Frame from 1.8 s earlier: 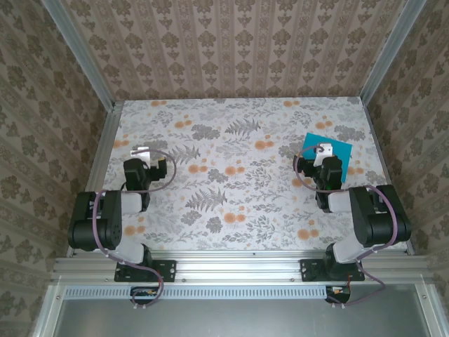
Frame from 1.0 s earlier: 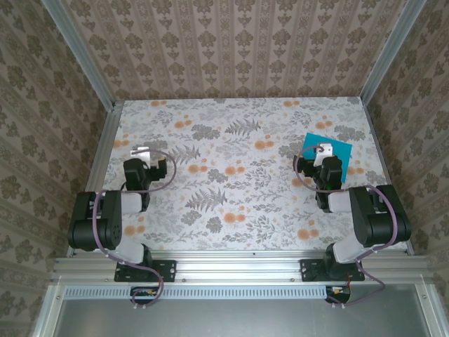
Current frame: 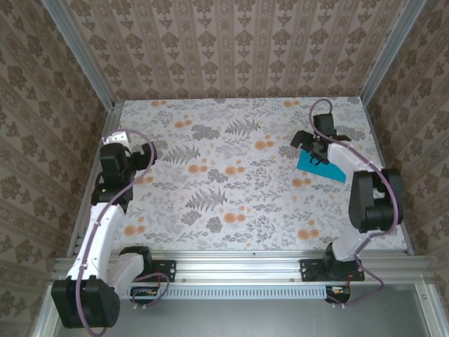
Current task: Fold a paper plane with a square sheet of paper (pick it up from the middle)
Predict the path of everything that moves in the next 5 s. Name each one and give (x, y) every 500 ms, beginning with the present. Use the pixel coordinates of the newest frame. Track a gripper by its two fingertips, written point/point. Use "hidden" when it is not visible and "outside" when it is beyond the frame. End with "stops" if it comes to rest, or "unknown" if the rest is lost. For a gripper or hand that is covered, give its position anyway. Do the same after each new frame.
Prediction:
turquoise paper sheet: (325, 157) (325, 157) (289, 168) (266, 177) (262, 178) (262, 178) (261, 178) (259, 178) (235, 173) (235, 177) (239, 181)
robot's left gripper: (121, 151)/(147, 145) (130, 162)/(154, 155) (132, 163)/(156, 155) (141, 168)/(164, 159) (150, 172)/(172, 164) (153, 174)/(175, 167) (153, 175)/(176, 167) (154, 175)/(176, 168) (172, 180)/(190, 171) (203, 183)/(213, 178) (228, 178)/(230, 177)
robot's right gripper: (298, 142)/(319, 154) (291, 151)/(311, 163) (262, 166)/(282, 173) (234, 180)/(256, 184) (249, 172)/(272, 169) (249, 180)/(272, 176) (251, 180)/(270, 176) (254, 179)/(267, 177) (231, 170)/(237, 171) (235, 179)/(240, 181) (240, 179)/(246, 181)

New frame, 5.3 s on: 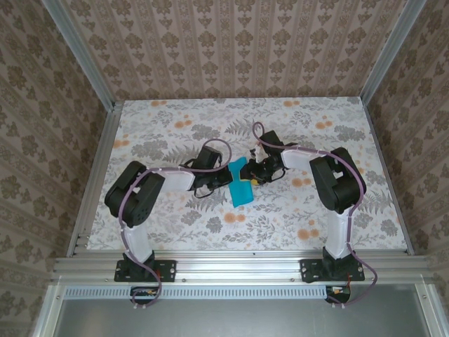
robot's left gripper: (230, 179)/(231, 179) (233, 179)/(233, 179) (235, 180)/(235, 180) (233, 180)/(236, 179) (221, 169)/(228, 167) (218, 173)/(225, 171) (218, 173)/(225, 171) (220, 173)/(226, 171) (223, 175)/(229, 173) (229, 176)/(234, 174) (236, 177)/(239, 176)
robot's right gripper: (240, 180)/(246, 182) (243, 177)/(253, 181) (245, 177)/(256, 179) (248, 179)/(256, 180) stops

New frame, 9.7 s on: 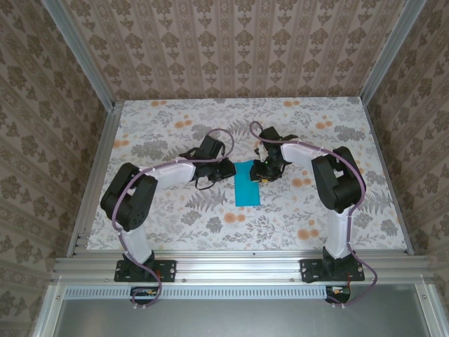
robot's left gripper: (230, 174)/(234, 173) (230, 174)/(234, 172) (237, 179)/(239, 179) (237, 182)/(238, 182) stops
robot's right gripper: (252, 181)/(259, 181) (252, 181)/(259, 182) (253, 181)/(259, 182) (253, 181)/(259, 182) (250, 171)/(257, 173) (250, 180)/(253, 181) (255, 181)/(257, 182) (254, 187)/(257, 188) (253, 185)/(256, 186) (254, 189)/(257, 190) (255, 197)/(257, 199)

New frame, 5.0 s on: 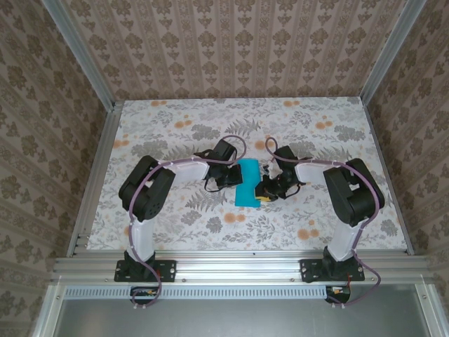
turquoise paper sheet: (248, 183) (248, 183) (248, 183) (248, 183) (248, 183) (248, 184) (248, 184) (248, 186) (233, 190) (226, 191) (226, 191)
robot's left gripper: (239, 183)/(239, 183) (239, 183)/(240, 183) (239, 183)/(240, 183) (239, 183)/(240, 183) (239, 184)/(240, 184) (239, 184)/(240, 184) (239, 184)/(240, 184) (239, 185)/(240, 185) (228, 174)/(233, 172) (224, 169)/(225, 168) (234, 168)/(235, 167)
robot's right gripper: (255, 197)/(257, 198) (256, 203)/(259, 204) (256, 198)/(259, 200) (250, 169)/(253, 170) (255, 170)/(258, 172) (253, 160)/(255, 162) (255, 161)/(258, 163) (251, 179)/(254, 180) (239, 188)/(242, 189) (230, 185)/(232, 186) (234, 181)/(236, 182)

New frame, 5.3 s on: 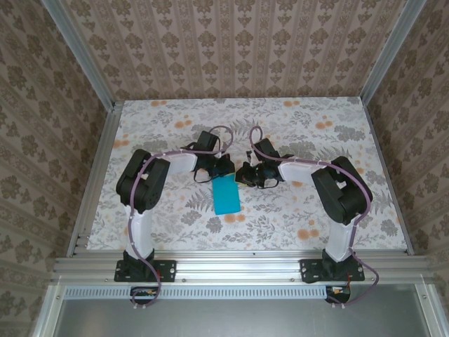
turquoise paper sheet: (225, 191) (225, 192) (226, 192) (226, 192) (226, 192) (226, 191) (226, 193) (229, 203) stops
robot's left gripper: (234, 172)/(234, 171) (233, 173)/(233, 173) (233, 174)/(233, 173) (233, 173)/(233, 173) (233, 173)/(233, 173) (235, 174)/(236, 174) (235, 176)/(236, 175) (235, 175)/(236, 175) (232, 162)/(234, 161) (216, 180)/(218, 179) (204, 187)/(213, 183)
robot's right gripper: (235, 181)/(237, 182) (234, 180)/(236, 181) (234, 188)/(235, 189) (237, 206)/(239, 207) (237, 201)/(239, 202) (235, 198)/(237, 198) (236, 199)/(237, 199) (241, 211)/(243, 212) (237, 203)/(239, 204) (228, 188)/(231, 189) (234, 177)/(237, 178)

